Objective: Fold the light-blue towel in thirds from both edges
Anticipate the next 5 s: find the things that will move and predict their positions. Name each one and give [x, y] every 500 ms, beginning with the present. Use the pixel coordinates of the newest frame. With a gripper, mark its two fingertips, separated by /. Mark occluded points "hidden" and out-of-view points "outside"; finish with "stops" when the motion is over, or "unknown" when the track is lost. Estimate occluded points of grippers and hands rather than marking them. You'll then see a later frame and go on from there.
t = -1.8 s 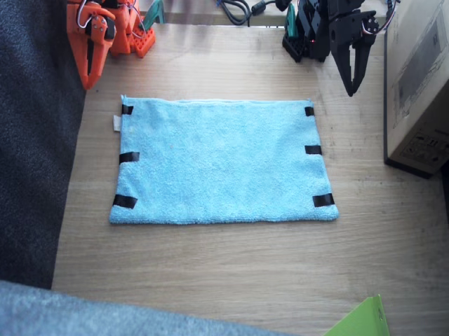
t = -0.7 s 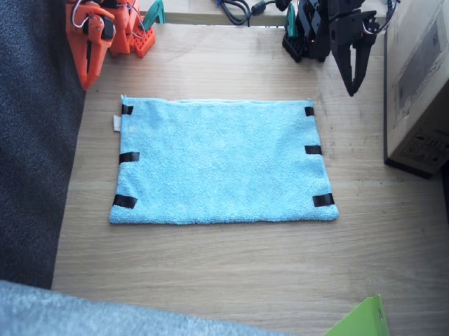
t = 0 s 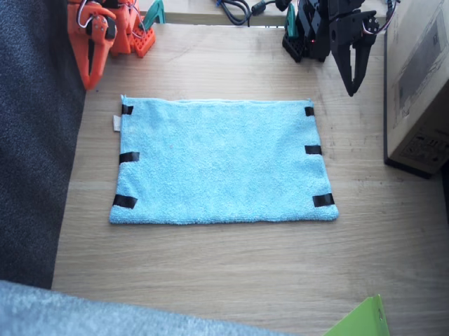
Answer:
left gripper: [87, 90]/[90, 89] [92, 104]/[95, 102] [101, 124]/[114, 121] [110, 134]/[130, 130] [113, 135]/[134, 132] [114, 136]/[134, 132] [114, 137]/[135, 132] [113, 135]/[134, 131] stops
right gripper: [351, 97]/[354, 94] [357, 106]/[361, 103] [351, 115]/[362, 114] [338, 119]/[355, 119] [329, 121]/[346, 122] [324, 124]/[341, 126] [318, 127]/[335, 129] [313, 128]/[331, 131] [309, 129]/[326, 132] stops

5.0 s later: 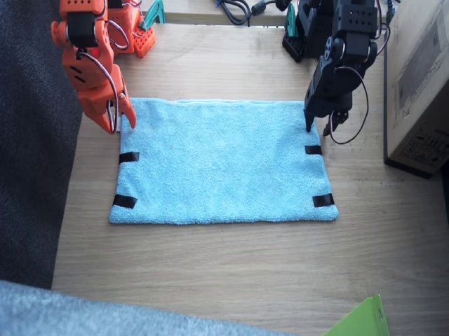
light-blue towel: [222, 162] [222, 162] [222, 162] [222, 162] [221, 162] [223, 161] [229, 162] [236, 162] [243, 162] [249, 162] [250, 161]
left gripper: [112, 134]/[133, 129] [116, 133]/[134, 128] [120, 133]/[135, 128] [123, 132]/[135, 127] [121, 134]/[130, 129] [131, 129]/[138, 125] [148, 121]/[154, 115] [165, 112]/[170, 106] [187, 117]/[191, 111] [207, 123]/[211, 118] [188, 126]/[199, 119]
right gripper: [308, 132]/[324, 135] [308, 131]/[322, 134] [308, 131]/[320, 133] [309, 130]/[319, 132] [307, 129]/[312, 127] stops

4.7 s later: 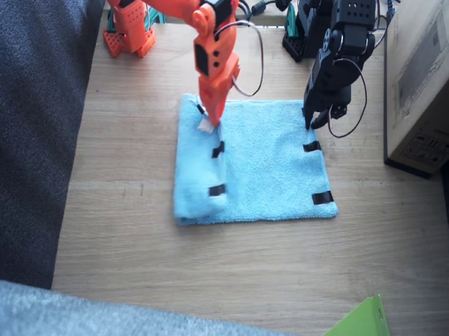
light-blue towel: [250, 161] [250, 161] [250, 161] [250, 161] [249, 160] [245, 160] [236, 160] [229, 160] stops
left gripper: [215, 126]/[218, 120] [170, 126]/[186, 118] [124, 126]/[154, 115] [86, 125]/[125, 113] [81, 121]/[118, 111] [84, 119]/[120, 110] [84, 118]/[120, 109] [84, 117]/[121, 108] [83, 109]/[121, 101] [86, 106]/[124, 97] [87, 94]/[124, 87]
right gripper: [307, 129]/[312, 128] [306, 129]/[311, 127] [305, 128]/[310, 127] [304, 125]/[310, 123] [296, 112]/[302, 111] [279, 101]/[284, 103] [258, 103]/[263, 106] [240, 106]/[244, 110] [227, 106]/[233, 112] [249, 94]/[265, 109] [356, 79]/[389, 81]

